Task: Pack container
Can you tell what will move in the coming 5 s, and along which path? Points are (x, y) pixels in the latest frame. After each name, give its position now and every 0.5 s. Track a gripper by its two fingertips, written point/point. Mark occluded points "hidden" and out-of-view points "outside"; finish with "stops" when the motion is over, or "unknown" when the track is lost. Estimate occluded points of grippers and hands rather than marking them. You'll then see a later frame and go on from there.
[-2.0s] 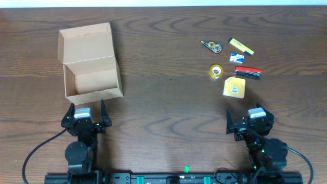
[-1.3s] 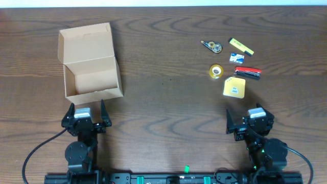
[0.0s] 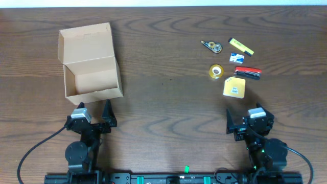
open cardboard box: (90, 63) (90, 63) (90, 63) (90, 63) (90, 63) (91, 63) (98, 62) (114, 51) (149, 38) (161, 50) (168, 56)
robot's left gripper: (83, 103)/(107, 101) (76, 103)/(103, 99) (68, 72)/(97, 69) (91, 61)/(117, 61) (103, 70)/(126, 70) (114, 72)/(120, 71) (122, 77)/(122, 77) (139, 65)/(139, 65) (179, 55)/(180, 55) (188, 66)/(188, 66) (183, 69)/(195, 70)

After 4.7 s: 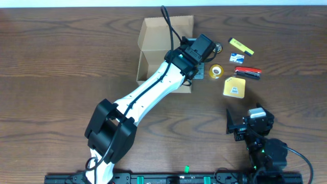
open cardboard box: (166, 54) (169, 58) (171, 59) (171, 59) (171, 59) (171, 59) (169, 58) (166, 57) stops
robot's left gripper: (189, 69)/(190, 69) (181, 70)/(194, 70) (154, 56)/(163, 57) (131, 55)/(141, 56) (138, 66)/(148, 68) (140, 71)/(146, 72) (141, 75)/(143, 74) (140, 78)/(142, 77) (136, 80)/(144, 79) (135, 59)/(145, 59) (123, 58)/(134, 62)

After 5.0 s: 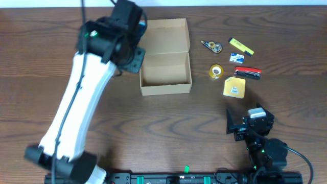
robot's left gripper: (123, 58)/(134, 62) (112, 75)/(125, 83) (106, 71)/(133, 88) stops
robot's right gripper: (228, 109)/(256, 103) (228, 109)/(256, 103) (228, 109)/(256, 103) (228, 109)/(256, 103) (216, 113)/(236, 107) (225, 102)/(242, 104) (225, 77)/(247, 82) (229, 82)/(253, 89) (225, 83)/(247, 88) (227, 83)/(244, 86) (226, 85)/(243, 87)

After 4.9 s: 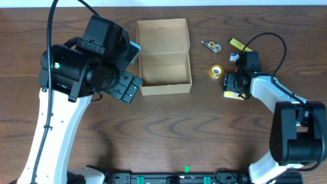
yellow notepad: (235, 89) (239, 66) (200, 51) (164, 70) (157, 77) (156, 80) (156, 82) (157, 82) (157, 83) stops
robot's right gripper: (227, 84)/(243, 86) (227, 57)/(246, 59) (184, 46)/(203, 41) (149, 68)/(166, 62) (147, 75)/(164, 72) (147, 78)/(165, 75) (148, 79)/(165, 76) (148, 79)/(165, 76) (147, 80)/(167, 75) (147, 80)/(167, 75) (162, 63)/(181, 60)

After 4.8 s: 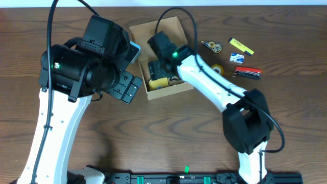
robot's right gripper: (154, 73)/(173, 69) (182, 53)/(202, 50) (190, 64)/(203, 62) (188, 71)/(192, 70) (189, 75)/(189, 75) (190, 76)/(190, 76) (188, 79)/(188, 79) (182, 81)/(193, 81) (187, 60)/(205, 59) (229, 36)/(255, 27) (249, 53)/(271, 41)

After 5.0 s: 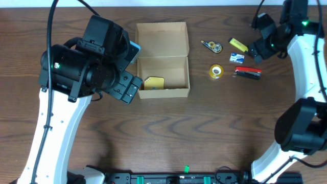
robot's right gripper: (249, 53)/(271, 41) (247, 54)/(263, 48) (238, 41)/(257, 38) (229, 41)/(252, 39) (243, 59)/(261, 77) (239, 68)/(246, 88) (250, 66)/(254, 84) (256, 62)/(259, 80) (251, 63)/(254, 79) (250, 65)/(253, 79) (251, 69)/(252, 75)

